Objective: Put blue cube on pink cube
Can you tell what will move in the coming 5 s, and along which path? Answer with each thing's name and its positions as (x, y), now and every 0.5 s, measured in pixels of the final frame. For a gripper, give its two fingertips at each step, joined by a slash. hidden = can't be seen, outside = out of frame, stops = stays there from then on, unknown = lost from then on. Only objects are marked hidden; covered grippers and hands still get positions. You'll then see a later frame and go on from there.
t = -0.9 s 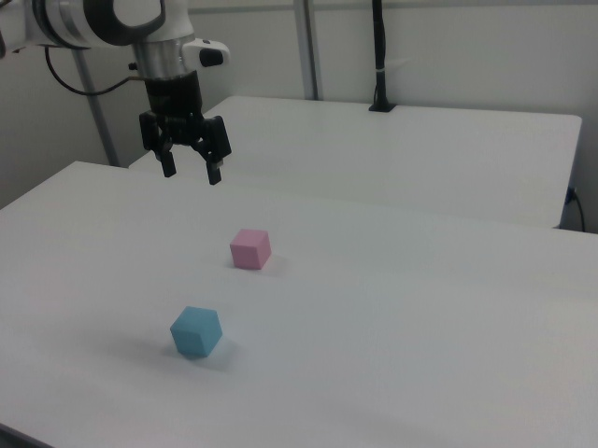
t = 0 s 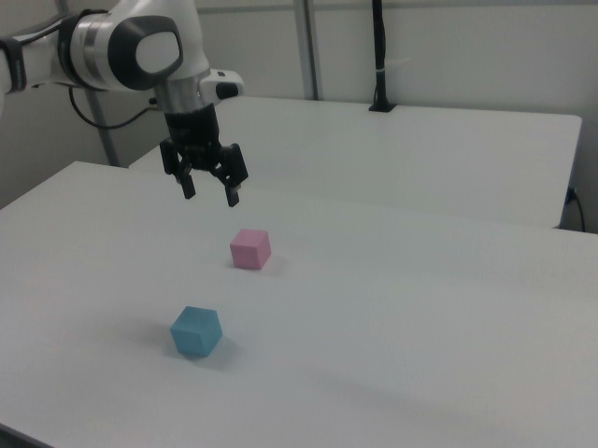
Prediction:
blue cube: (196, 331) (196, 331) (196, 331) (196, 324) (196, 289) (196, 254) (212, 228) (245, 217) (246, 222) (246, 226) (247, 230)
black robot gripper: (190, 197)/(233, 205) (184, 243)/(227, 249) (178, 288)/(222, 293) (174, 318)/(218, 321) (175, 283)/(217, 289) (177, 247)/(216, 257) (194, 221)/(230, 233) (229, 211)/(261, 223) (230, 215)/(261, 227) (231, 220)/(262, 231) (231, 220)/(263, 230)

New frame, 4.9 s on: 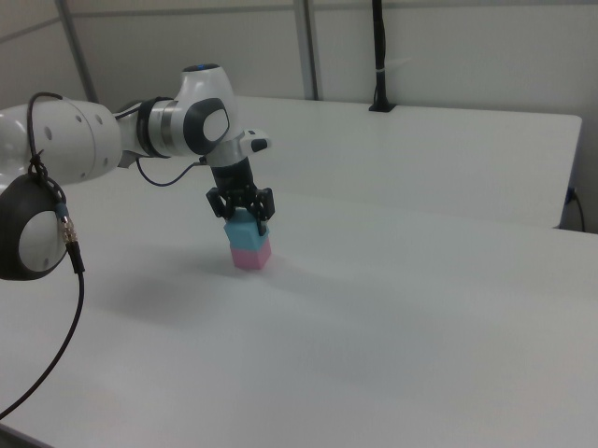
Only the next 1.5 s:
black robot gripper: (232, 223)/(263, 234) (226, 210)/(263, 214) (202, 198)/(242, 201) (166, 187)/(209, 191)

